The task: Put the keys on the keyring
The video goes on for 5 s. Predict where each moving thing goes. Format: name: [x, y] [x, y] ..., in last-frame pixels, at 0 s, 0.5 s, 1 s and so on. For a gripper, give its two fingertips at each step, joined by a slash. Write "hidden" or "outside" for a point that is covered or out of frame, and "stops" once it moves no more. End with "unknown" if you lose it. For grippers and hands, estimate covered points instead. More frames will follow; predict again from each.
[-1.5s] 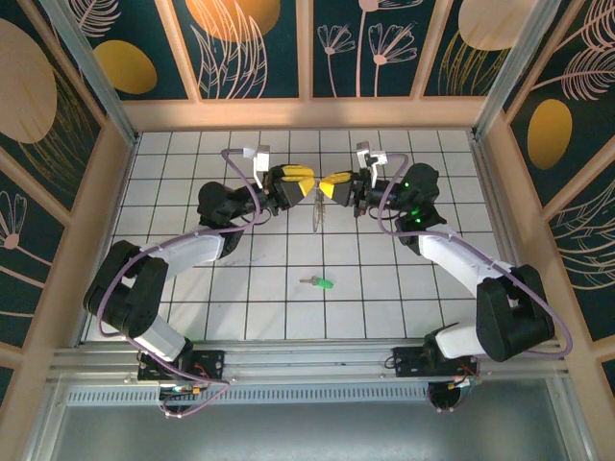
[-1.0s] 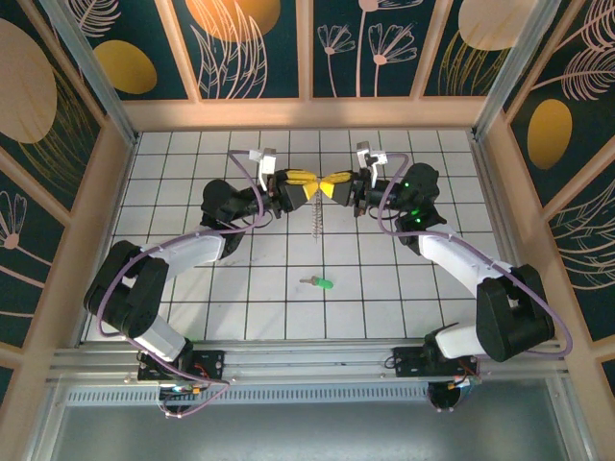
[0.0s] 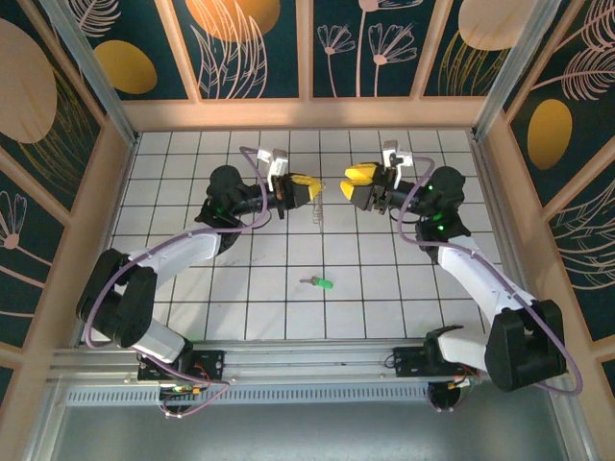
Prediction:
large metal keyring with small rings: [318, 206] [322, 215] [326, 223] [323, 222] [326, 212] [324, 211] [322, 212] [321, 212] [323, 210] [326, 208] [326, 213]
robot's left gripper: [320, 185]/[320, 185] [326, 188]/[326, 188] [327, 199]/[327, 199] [326, 200]/[326, 200] [319, 182]/[322, 190] [314, 179]/[317, 187] [315, 178]/[316, 186] [319, 180]/[319, 187] [321, 184]/[321, 184] [326, 178]/[326, 178] [328, 184]/[328, 184]
robot's right gripper: [343, 183]/[347, 173] [337, 198]/[340, 187] [332, 199]/[333, 189] [329, 197]/[329, 197] [332, 190]/[332, 190] [336, 177]/[336, 177] [331, 179]/[331, 179] [327, 182]/[327, 182] [327, 181]/[328, 181] [349, 168]/[360, 159] [364, 170]/[382, 169]

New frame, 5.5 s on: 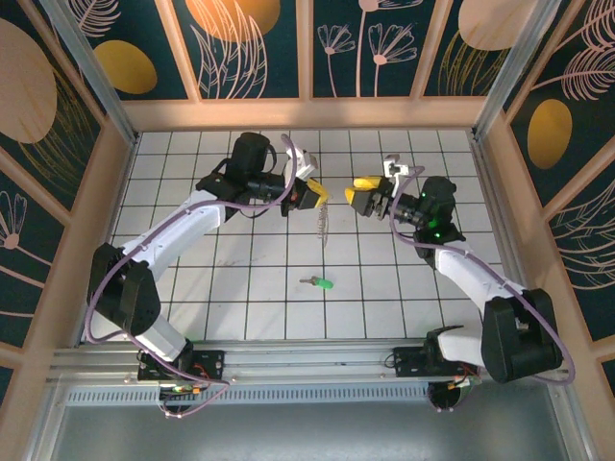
large metal keyring with small rings: [324, 223] [326, 220] [326, 220] [327, 218] [329, 211] [326, 211] stops
robot's left gripper: [327, 196]/[327, 196] [328, 199]/[328, 199] [328, 200]/[328, 200] [314, 185]/[317, 191] [308, 176]/[310, 183] [319, 183]/[320, 189] [323, 181]/[323, 187] [324, 185]/[324, 185] stops
robot's right gripper: [347, 190]/[355, 182] [335, 207]/[338, 199] [331, 201]/[332, 198] [335, 195]/[335, 194] [338, 186]/[338, 186] [334, 185]/[334, 185] [329, 185]/[329, 185] [329, 186]/[329, 186] [345, 182]/[349, 174] [360, 199]/[367, 195] [358, 210]/[365, 207]

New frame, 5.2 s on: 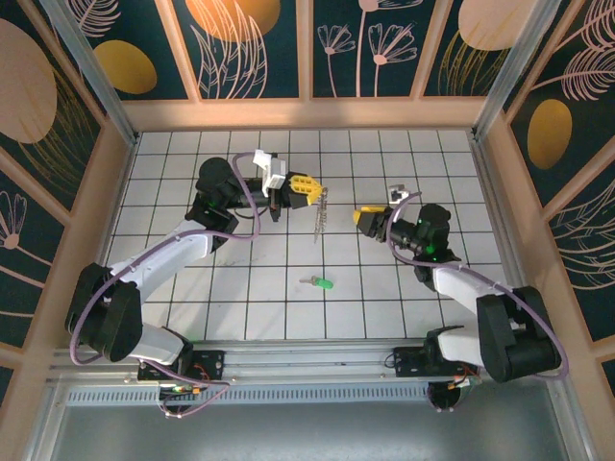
large metal keyring with small rings: [321, 214] [321, 216] [323, 208] [313, 205] [310, 205] [316, 204] [306, 221] [318, 210] [326, 216] [323, 225] [320, 223]
robot's left gripper: [321, 189]/[321, 189] [324, 193]/[324, 193] [322, 188]/[322, 188] [311, 178]/[311, 178] [308, 177]/[308, 177] [317, 177]/[317, 177] [309, 191]/[309, 191] [318, 192]/[318, 192] [323, 198]/[323, 198] [323, 204]/[323, 204] [323, 204]/[323, 204]
robot's right gripper: [355, 212]/[362, 210] [351, 211]/[357, 208] [351, 211]/[357, 208] [347, 211]/[354, 208] [346, 211]/[352, 208] [347, 201]/[354, 198] [351, 196]/[358, 192] [346, 193]/[352, 185] [339, 208]/[342, 198] [329, 210]/[330, 202] [325, 207]/[326, 203]

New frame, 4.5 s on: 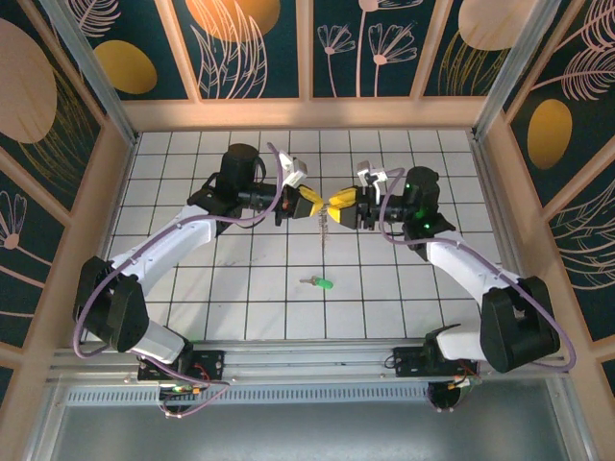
large metal keyring with small rings: [323, 225] [320, 223] [318, 221] [307, 214] [297, 206] [290, 197] stops
robot's left gripper: [323, 204]/[323, 204] [323, 204]/[323, 204] [321, 200]/[321, 200] [312, 193]/[312, 194] [292, 176]/[292, 176] [282, 169]/[282, 169] [278, 166]/[278, 166] [278, 166]/[278, 166] [277, 166]/[277, 166] [279, 166]/[279, 166] [283, 169]/[283, 169]
robot's right gripper: [329, 210]/[330, 202] [325, 208]/[326, 203] [349, 200]/[354, 192] [347, 208]/[354, 205] [328, 248]/[337, 247] [310, 268]/[319, 264] [307, 277]/[316, 272] [310, 276]/[317, 272] [311, 276]/[318, 272] [319, 273]/[319, 273] [349, 230]/[349, 230]

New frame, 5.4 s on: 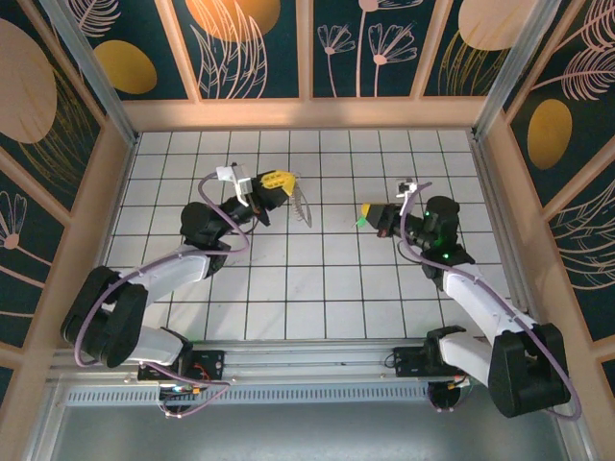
large metal keyring with small rings: [301, 203] [302, 207] [303, 212] [300, 210] [301, 211] [305, 213] stops
key with green tag: [361, 221] [354, 234] [346, 247] [339, 263] [340, 264] [340, 264] [340, 264] [342, 257] [344, 248] [351, 228] [354, 227]
robot's left gripper: [293, 176]/[293, 177] [303, 188]/[303, 188] stops
robot's right gripper: [364, 206]/[364, 206] [365, 201]/[365, 201] [346, 235]/[346, 235] [344, 253]/[344, 253] [343, 252]/[347, 252] [343, 253]/[349, 253] [345, 255]/[350, 255] [346, 256]/[349, 256] [348, 254]/[348, 254] [358, 216]/[358, 216] [356, 224]/[356, 224]

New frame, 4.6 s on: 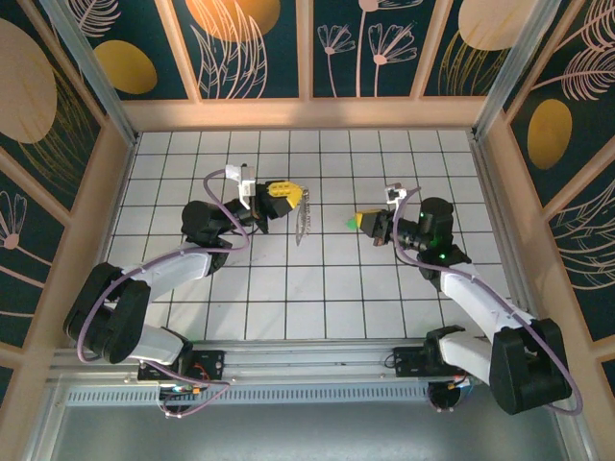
large metal keyring with small rings: [303, 217] [303, 216] [307, 218] [313, 221] [318, 222] stops
key with green tag: [353, 223] [354, 228] [349, 226] [344, 224] [339, 218] [335, 214] [332, 213] stops
robot's left gripper: [301, 190]/[301, 190] [301, 191]/[301, 191] [303, 194]/[303, 194] [311, 198]/[311, 198] [316, 199]/[316, 199] stops
robot's right gripper: [356, 215]/[356, 215] [356, 223]/[356, 223] [352, 214]/[352, 214] [346, 211]/[346, 211] [342, 202]/[342, 202] [337, 200]/[337, 200] [331, 198]/[331, 197] stops

